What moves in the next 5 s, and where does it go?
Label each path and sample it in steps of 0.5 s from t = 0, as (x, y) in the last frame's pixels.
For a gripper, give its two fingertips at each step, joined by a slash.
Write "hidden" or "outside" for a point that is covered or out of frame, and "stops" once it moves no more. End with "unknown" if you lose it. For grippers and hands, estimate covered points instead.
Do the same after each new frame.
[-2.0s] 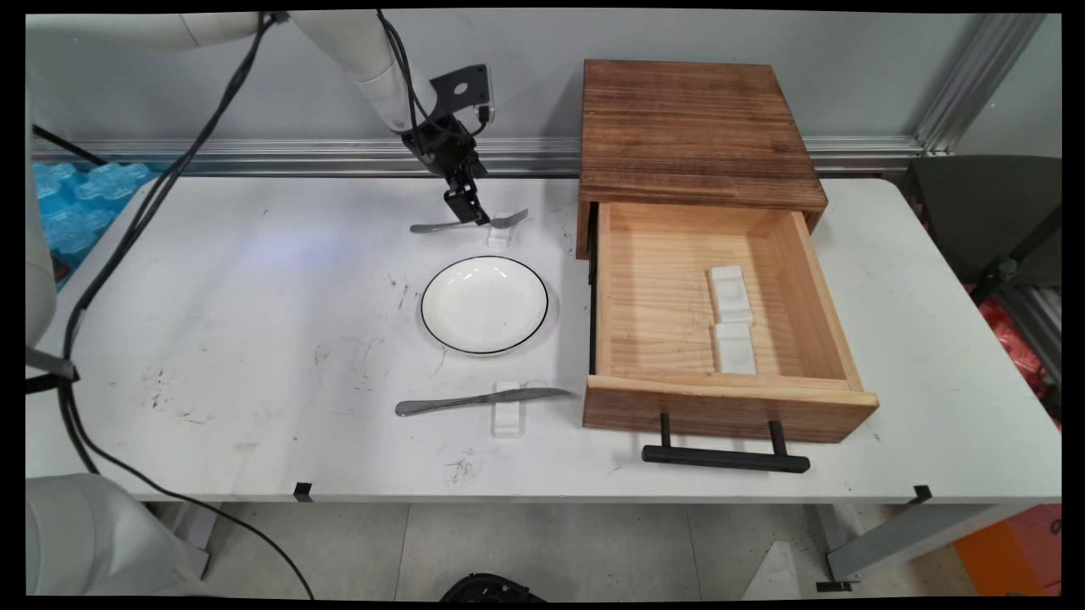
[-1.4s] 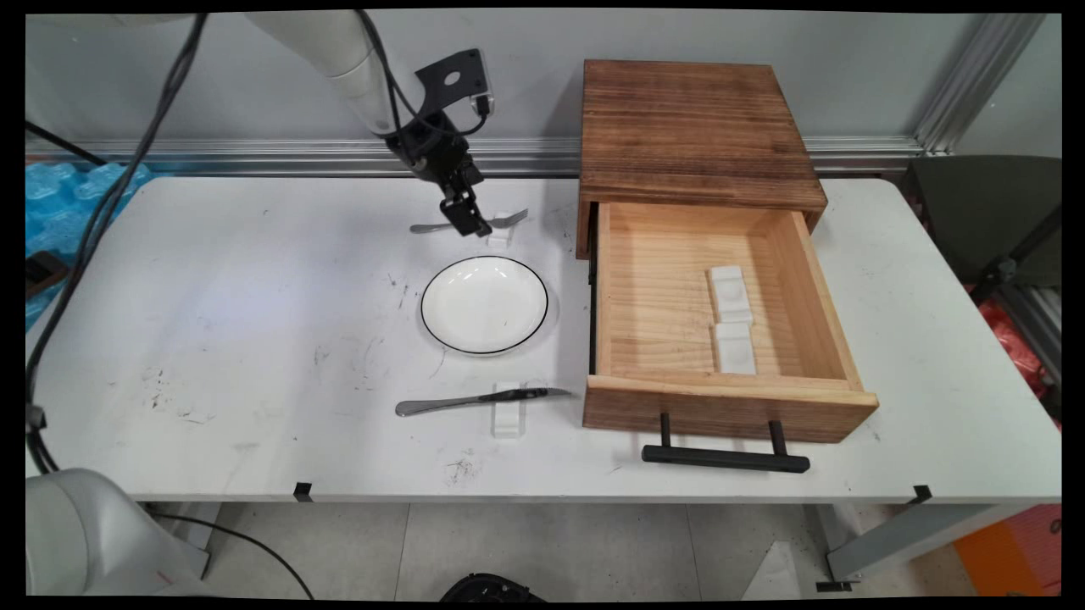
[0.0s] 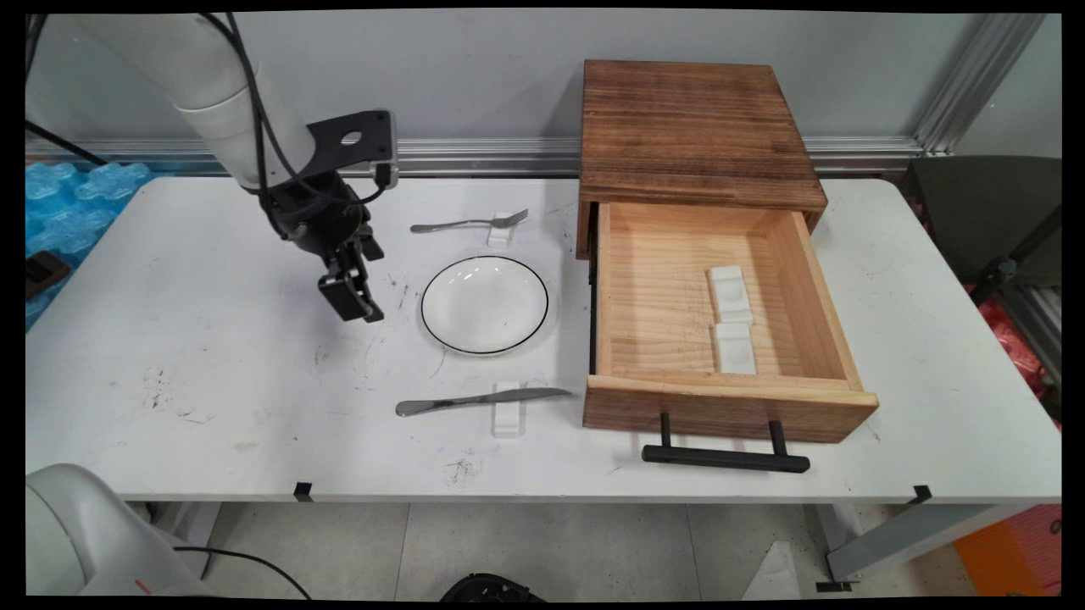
black robot gripper: (375, 317)/(378, 256) (373, 320)/(377, 258) (372, 323)/(375, 261) (397, 327)/(400, 264) (454, 346)/(453, 281) (446, 382)/(448, 315) (449, 400)/(454, 332) (453, 416)/(461, 348) (456, 424)/(464, 358) (458, 426)/(464, 361) (460, 420)/(464, 371)

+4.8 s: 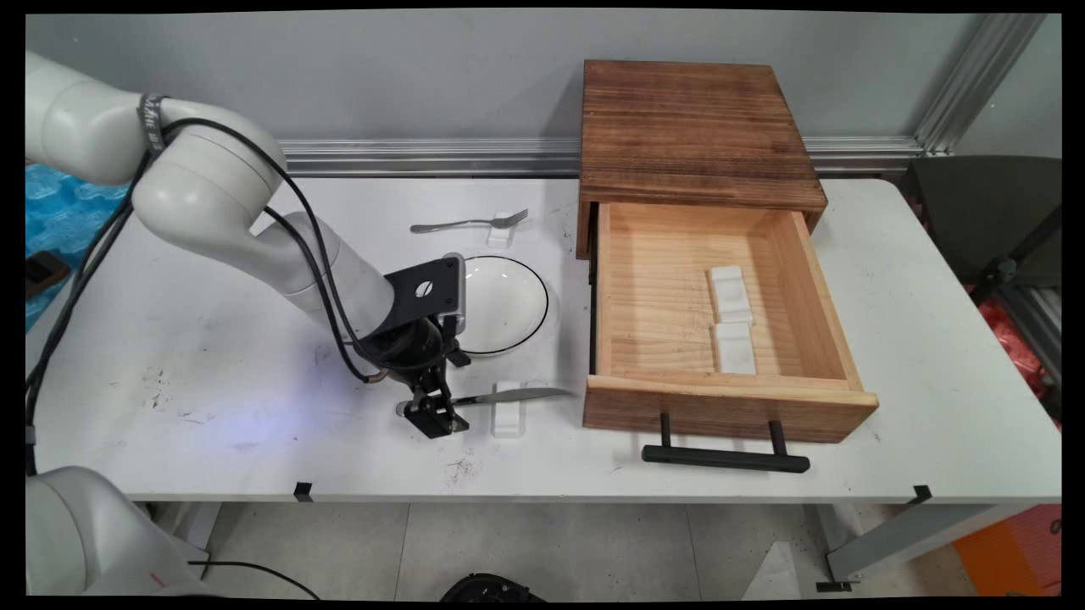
silver table knife: (483, 400) (483, 396) (481, 389) (478, 382) (467, 360) (466, 317) (498, 274) (570, 246) (646, 239) (692, 267) (710, 293)
black robot gripper: (459, 427)/(464, 363) (462, 409)/(463, 384) (461, 398)/(461, 386) (459, 391)/(459, 378) (450, 370)/(448, 357) (449, 327)/(447, 313) (481, 284)/(478, 270) (553, 258)/(549, 244) (628, 251)/(625, 237) (669, 278)/(667, 266) (686, 302)/(684, 290)

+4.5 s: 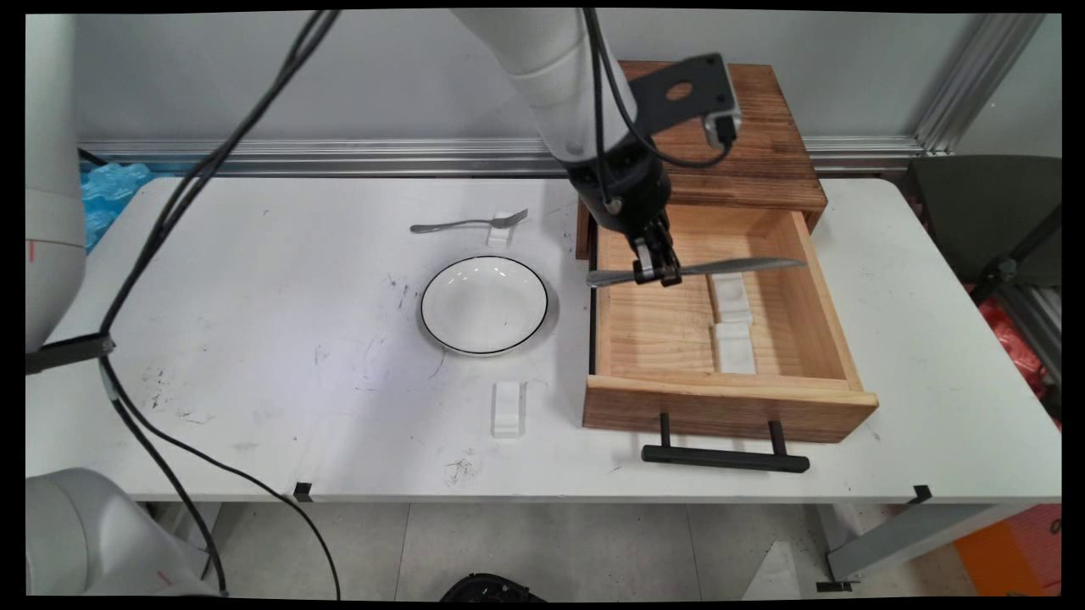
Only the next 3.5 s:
silver table knife: (695, 269) (711, 295) (717, 307) (721, 318) (725, 328) (720, 336) (715, 343) (712, 347)
black robot gripper: (671, 280)/(670, 268) (687, 303)/(686, 292) (692, 315)/(690, 303) (695, 326)/(694, 314) (698, 337)/(696, 325) (695, 345)/(694, 332) (692, 353)/(691, 340) (690, 358)/(690, 344)

